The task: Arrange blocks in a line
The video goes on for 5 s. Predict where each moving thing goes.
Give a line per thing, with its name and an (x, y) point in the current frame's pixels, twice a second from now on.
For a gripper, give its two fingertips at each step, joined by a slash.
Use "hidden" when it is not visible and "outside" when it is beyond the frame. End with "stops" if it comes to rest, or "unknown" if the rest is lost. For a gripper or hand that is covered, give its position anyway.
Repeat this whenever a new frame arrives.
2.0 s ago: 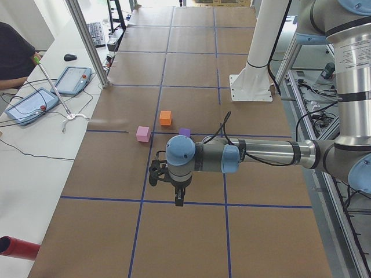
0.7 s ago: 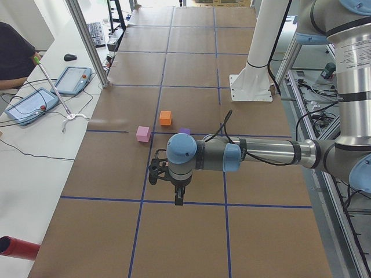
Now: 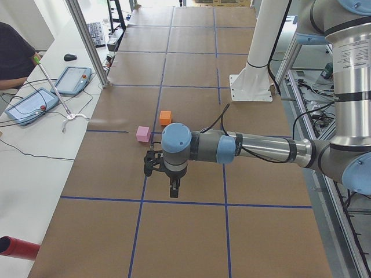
robot's left gripper: (175, 194)/(177, 173) (163, 167)/(167, 149) (158, 136)/(162, 121) (162, 120)/(167, 107) (163, 118)/(168, 106) (164, 118)/(166, 106) (167, 118)/(166, 106) (166, 119)/(165, 108) (166, 121)/(167, 110) (167, 124)/(168, 112) (167, 123)/(168, 114)

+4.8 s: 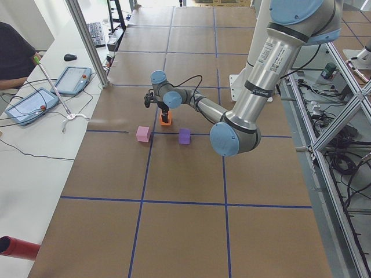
orange block: (166, 118) (160, 116) (155, 115) (155, 126) (158, 131) (162, 134) stops
robot's left gripper: (167, 123)/(168, 113) (167, 122)/(168, 114) (155, 119)/(157, 111) (157, 131)/(158, 123) (159, 136)/(161, 128) (163, 138)/(165, 131) (165, 140)/(167, 132) stops

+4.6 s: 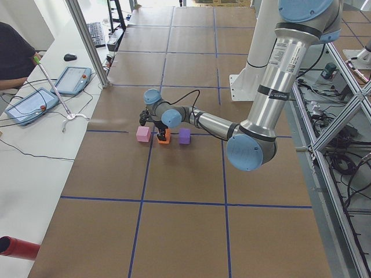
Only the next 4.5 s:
robot's left gripper: (165, 141)/(167, 131) (164, 141)/(167, 131) (164, 141)/(167, 129) (161, 134)/(164, 121) (155, 133)/(158, 118) (149, 157)/(154, 141) (147, 186)/(155, 168) (154, 197)/(160, 177) (159, 203)/(162, 182) (161, 204)/(163, 182)

